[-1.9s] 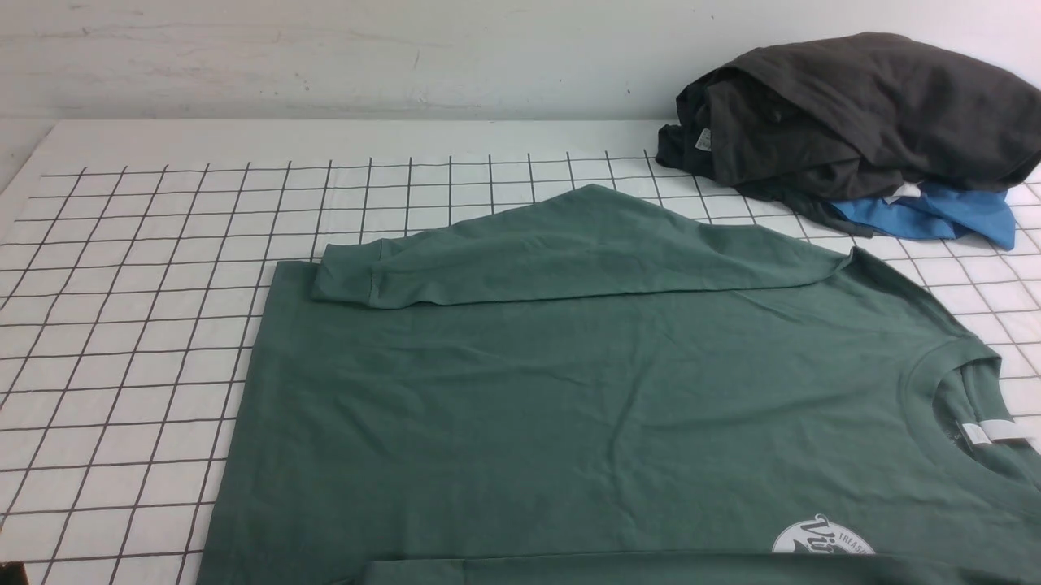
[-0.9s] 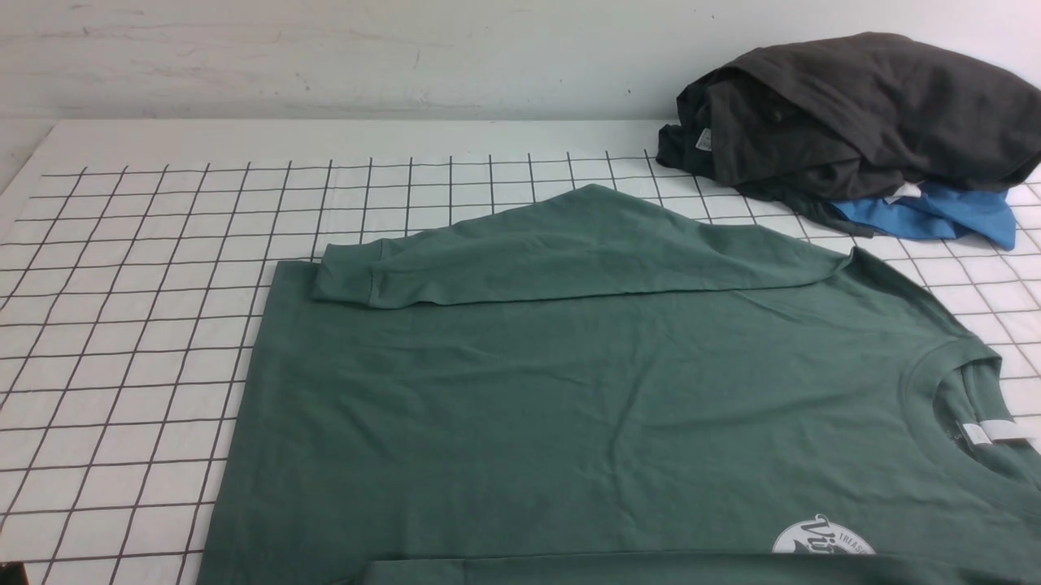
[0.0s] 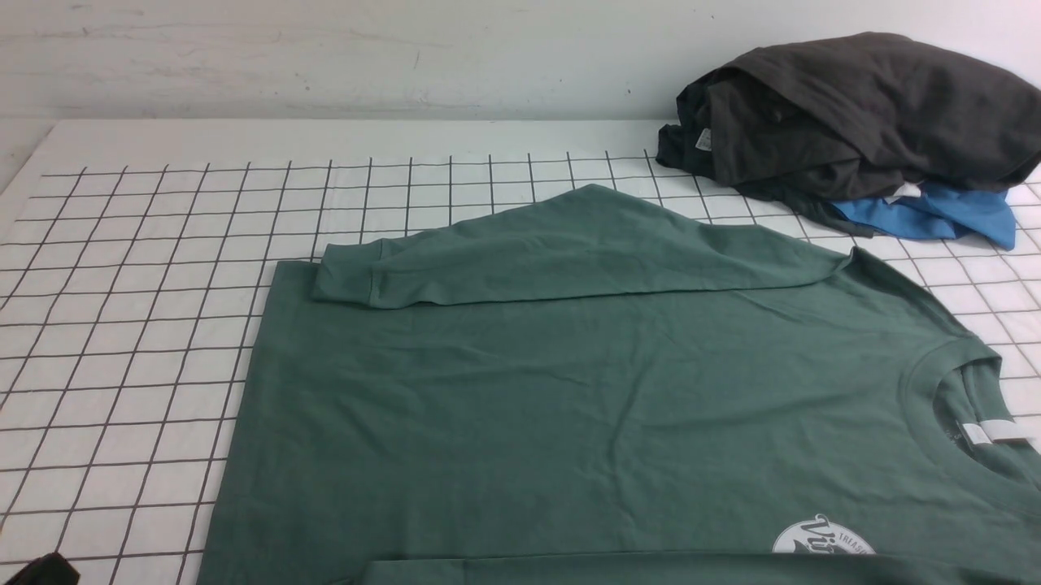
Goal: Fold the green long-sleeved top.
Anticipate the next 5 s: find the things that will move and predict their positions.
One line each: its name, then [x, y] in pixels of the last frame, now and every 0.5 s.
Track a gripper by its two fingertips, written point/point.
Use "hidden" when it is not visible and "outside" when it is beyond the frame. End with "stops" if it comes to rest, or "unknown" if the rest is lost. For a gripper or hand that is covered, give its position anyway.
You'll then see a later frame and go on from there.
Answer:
robot's left gripper: [55, 578]/[58, 577] [98, 558]/[99, 556] [41, 498]/[44, 498] [101, 513]/[107, 516] outside outside outside [272, 489]/[275, 490] [273, 375]/[275, 376] [249, 376]/[274, 386] [286, 259]/[326, 267]
robot's right gripper: outside outside outside [997, 415]/[998, 415] [931, 538]/[931, 537] [915, 497]/[915, 497] [916, 501]/[917, 500] [930, 496]/[931, 495] [941, 491]/[941, 490] [948, 464]/[948, 464] [849, 370]/[850, 369]

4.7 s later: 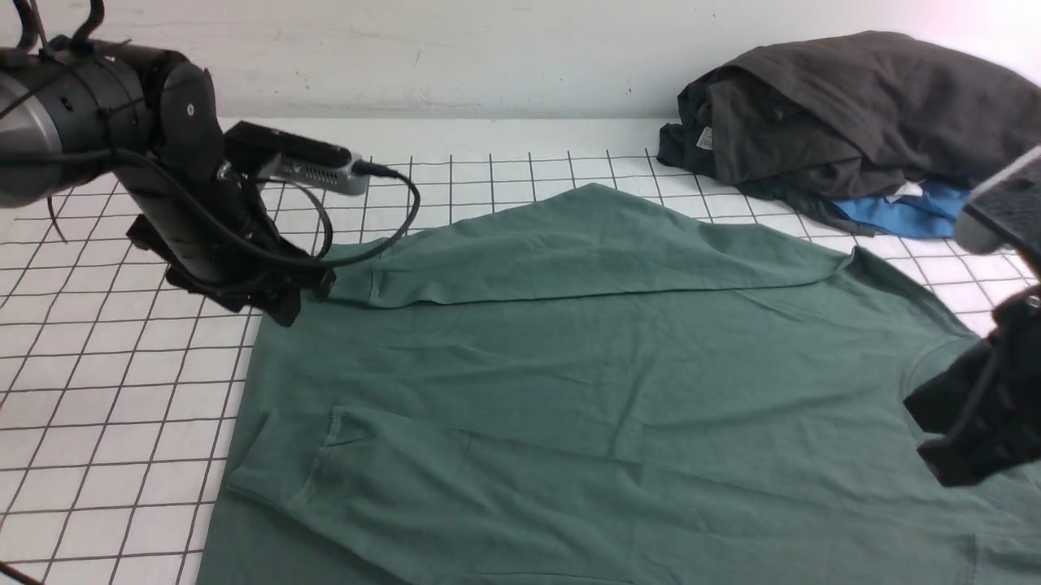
robot's left gripper: [247, 301]/[289, 313] [303, 273]/[340, 278] [320, 294]/[351, 297] [338, 297]/[341, 297] [298, 264]/[301, 264] [241, 477]/[245, 477] [224, 518]/[256, 524] outside outside outside outside
robot's right gripper: [922, 412]/[923, 412] [828, 371]/[829, 370] [820, 363]/[820, 362] [820, 363]/[820, 362] [832, 375]/[832, 374] [874, 380]/[874, 379] [844, 487]/[845, 486] outside stops

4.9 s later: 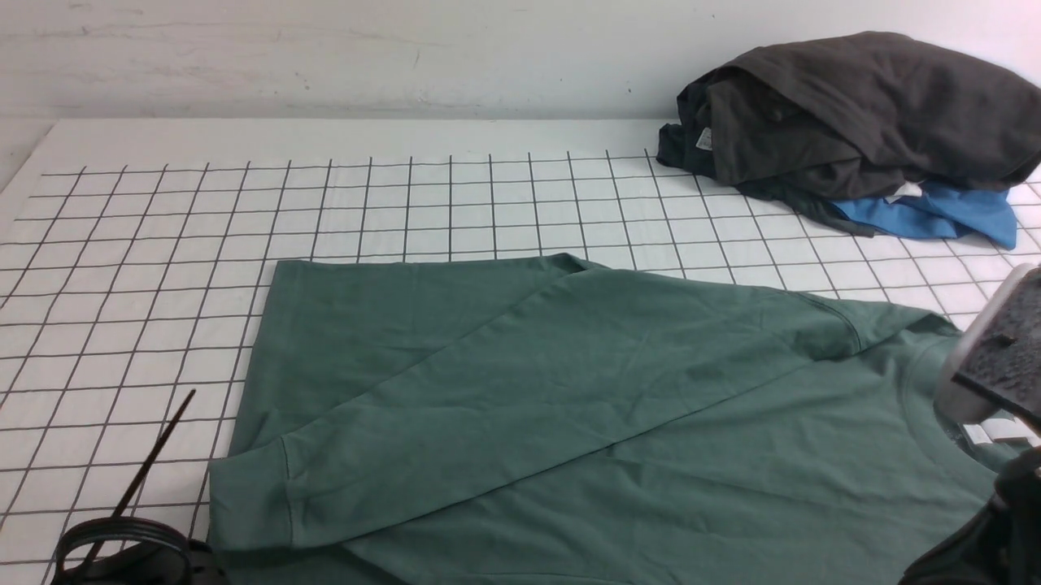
green long-sleeved top: [612, 435] [612, 435] [612, 435] [612, 435] [612, 435] [612, 435] [612, 435] [592, 416] [590, 384] [597, 351] [599, 351]
robot's left gripper: outside outside outside outside outside outside outside [236, 546]/[237, 549] [241, 297]/[243, 299] [273, 247]/[274, 249] [304, 265]/[310, 273]
robot's right gripper: outside outside outside outside/[944, 564] outside outside outside [912, 486]/[912, 482] [875, 308]/[876, 305] [812, 248]/[813, 246] [786, 284]/[790, 280]

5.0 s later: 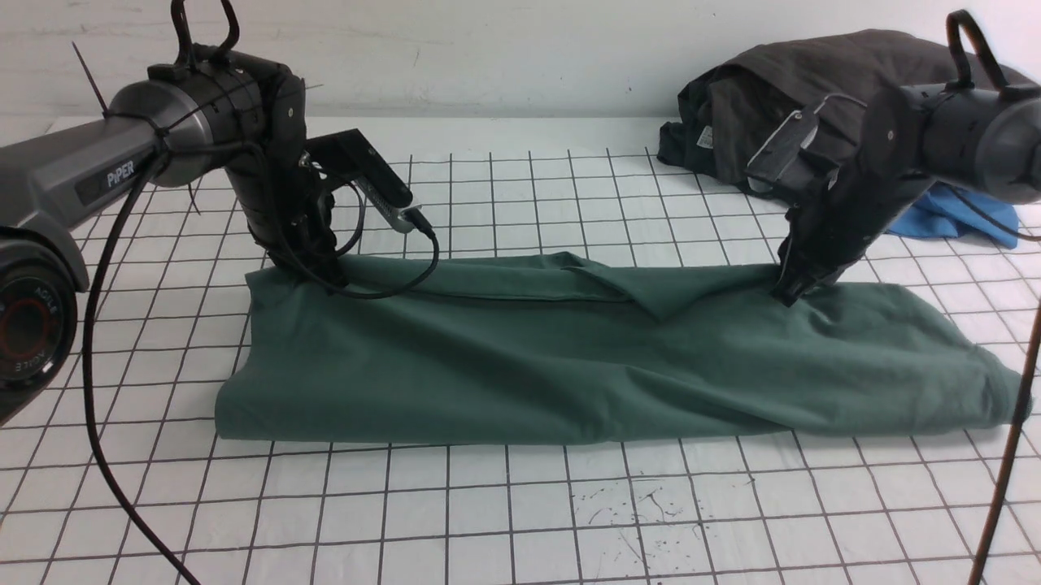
green long-sleeved top: [599, 351] [599, 346] [599, 346] [599, 342] [599, 341] [599, 341] [599, 341] [599, 341] [599, 338] [572, 334] [545, 330]
robot's left gripper: [304, 265]/[310, 273] [252, 225]/[284, 245] [266, 208]/[278, 214] [273, 225]/[273, 225] [311, 245]/[311, 245] [309, 233]/[309, 233] [287, 257]/[287, 257] [295, 259]/[295, 259] [292, 253]/[292, 253] [203, 155]/[203, 155] outside
robot's right gripper: [786, 284]/[790, 280] [780, 237]/[816, 223] [680, 287]/[687, 281] [697, 214]/[698, 214] [890, 154]/[892, 153] [1011, 285]/[1014, 285] [962, 359]/[1015, 365] [936, 382]/[987, 392] [986, 321]/[989, 321] [913, 83]/[917, 82] [494, 230]/[497, 228]

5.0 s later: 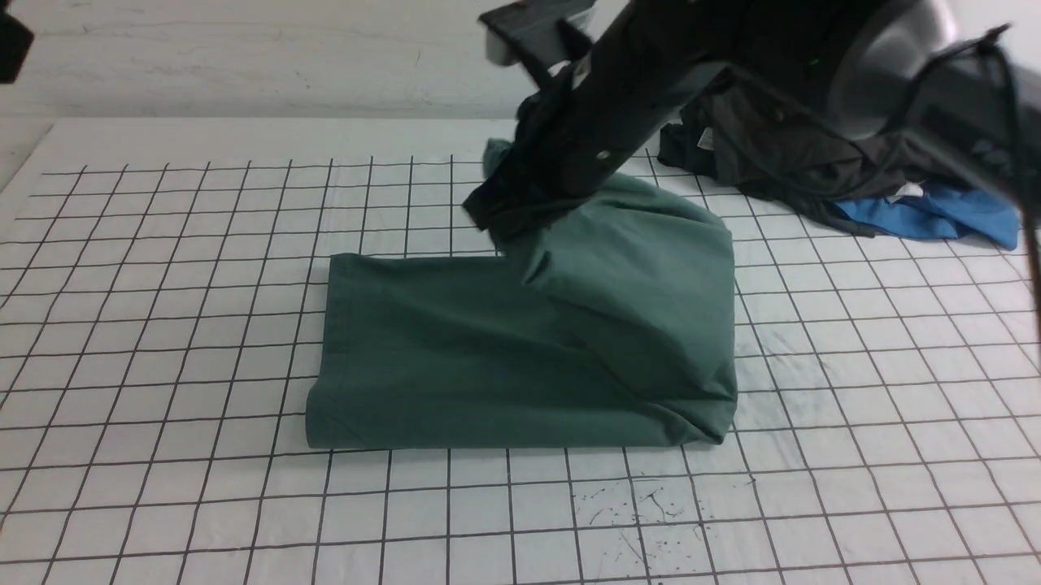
green long-sleeved top: [545, 330] [519, 344] [507, 349] stops
robot's right gripper: [494, 230]/[497, 228] [362, 323]/[367, 321] [346, 310]/[387, 288] [446, 247]/[447, 247] [724, 278]/[724, 278] outside outside outside outside outside outside

